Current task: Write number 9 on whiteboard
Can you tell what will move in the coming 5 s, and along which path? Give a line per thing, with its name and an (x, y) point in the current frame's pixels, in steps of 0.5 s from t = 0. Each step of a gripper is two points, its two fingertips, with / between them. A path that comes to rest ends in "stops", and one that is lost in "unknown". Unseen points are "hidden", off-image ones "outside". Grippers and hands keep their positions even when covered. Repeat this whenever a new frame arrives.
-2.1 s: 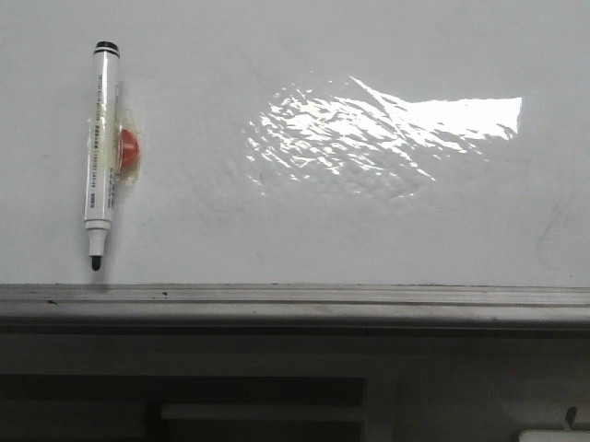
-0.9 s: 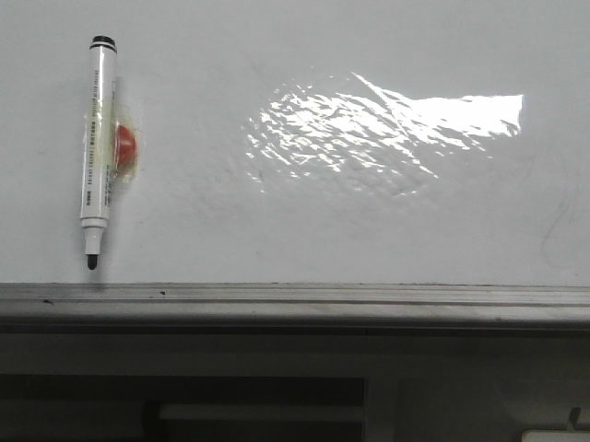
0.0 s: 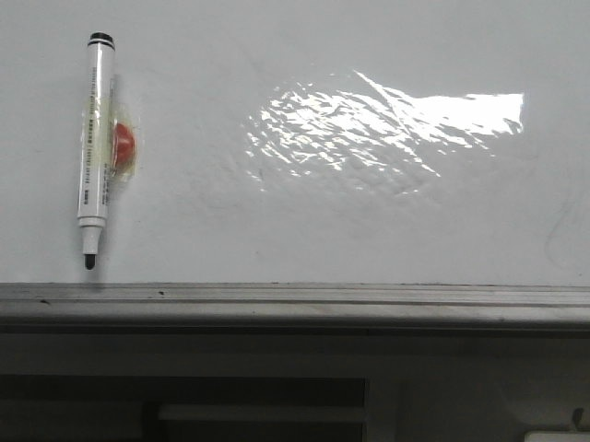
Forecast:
white marker with red magnet: (98, 148) (97, 147) (97, 147) (97, 147) (97, 147) (97, 147) (97, 147) (97, 147) (108, 146) (181, 139) (253, 132)
left gripper: outside outside outside outside outside outside outside (114, 195)/(87, 194) (136, 203)/(115, 197) (179, 227)/(154, 207) (223, 250)/(193, 217)

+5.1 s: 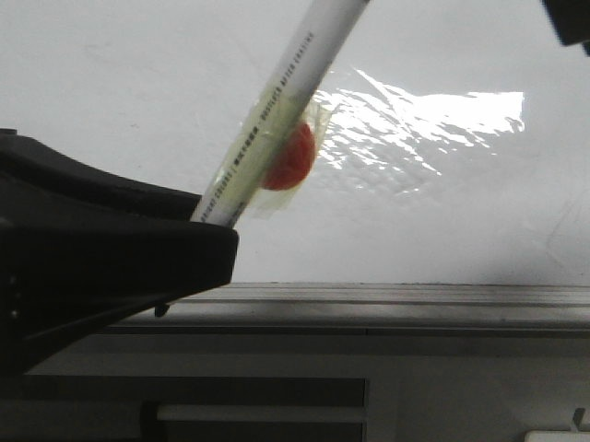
white marker with red magnet: (270, 131) (270, 134) (277, 132) (309, 75) (353, 11) (316, 46) (334, 100) (291, 104) (217, 95) (177, 117) (138, 139)
left gripper: (233, 256)/(203, 219) (235, 261)/(204, 222) (227, 250)/(195, 205) (94, 99)/(60, 74) outside outside outside outside (122, 131)/(86, 106) (127, 157)/(97, 140) (132, 182)/(108, 174)
right gripper: (556, 25)/(587, 44) (306, 72)/(368, 88) (261, 101)/(316, 110) (302, 39)/(352, 49) outside (300, 14)/(336, 25) (327, 57)/(365, 65) (281, 56)/(329, 67) (213, 31)/(281, 51) (192, 25)/(286, 57) (171, 20)/(292, 62)

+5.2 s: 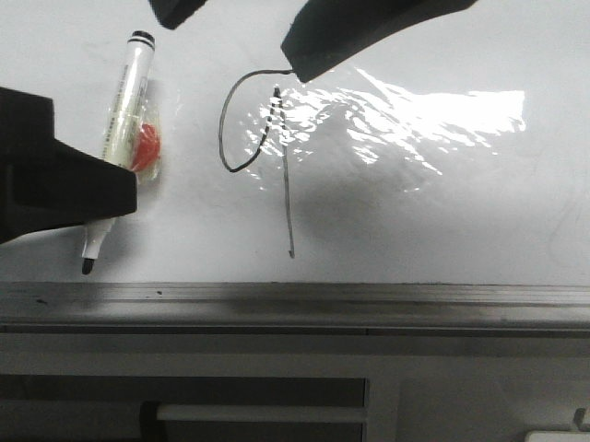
white marker with red magnet: (122, 147) (147, 144) stops
left gripper: (135, 192)/(112, 188) (170, 188)/(143, 184) (192, 155)/(152, 164) (48, 3)/(37, 11) outside outside outside outside outside outside outside
right gripper: (162, 18)/(294, 64) (168, 26)/(295, 71) (205, 17)/(285, 43) outside outside outside outside outside outside outside outside

